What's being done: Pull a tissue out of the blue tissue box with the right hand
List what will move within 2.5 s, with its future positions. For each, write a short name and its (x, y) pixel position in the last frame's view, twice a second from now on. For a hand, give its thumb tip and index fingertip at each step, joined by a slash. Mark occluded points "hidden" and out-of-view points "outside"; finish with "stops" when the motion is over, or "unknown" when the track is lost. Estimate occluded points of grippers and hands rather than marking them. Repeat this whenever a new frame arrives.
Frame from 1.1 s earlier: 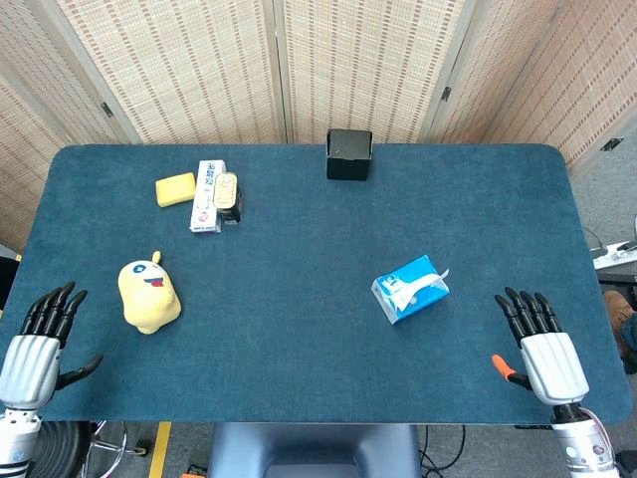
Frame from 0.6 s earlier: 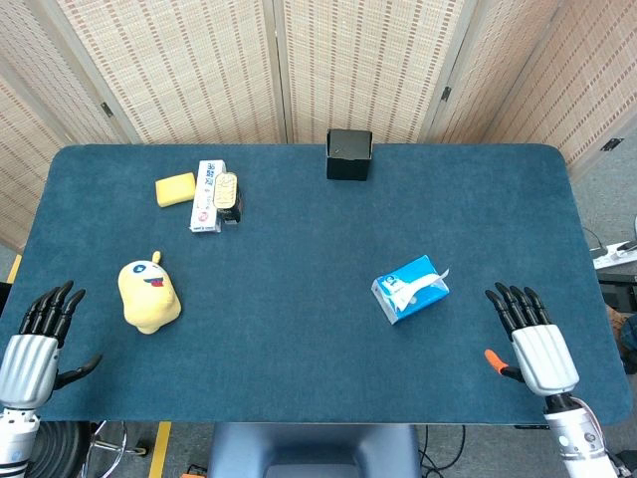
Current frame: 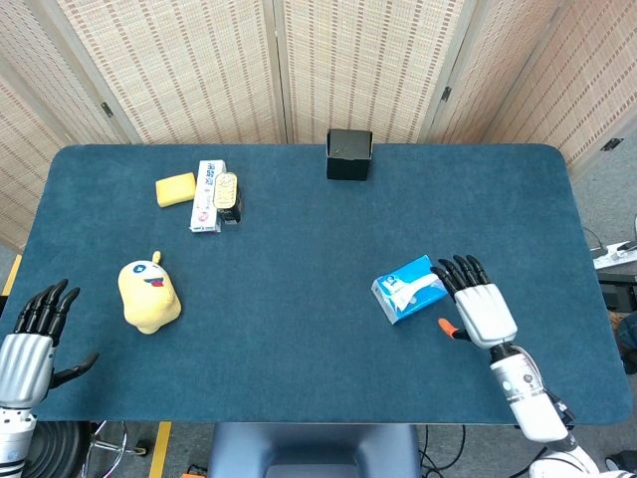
white tissue: (413, 289) (413, 291) (418, 295) (430, 328) (433, 361) (437, 358)
right robot hand: (440, 320)/(432, 268) (424, 304)/(422, 283) (436, 299)/(435, 284) (463, 353)/(460, 335) (458, 370)/(455, 358) (473, 360)/(467, 307)

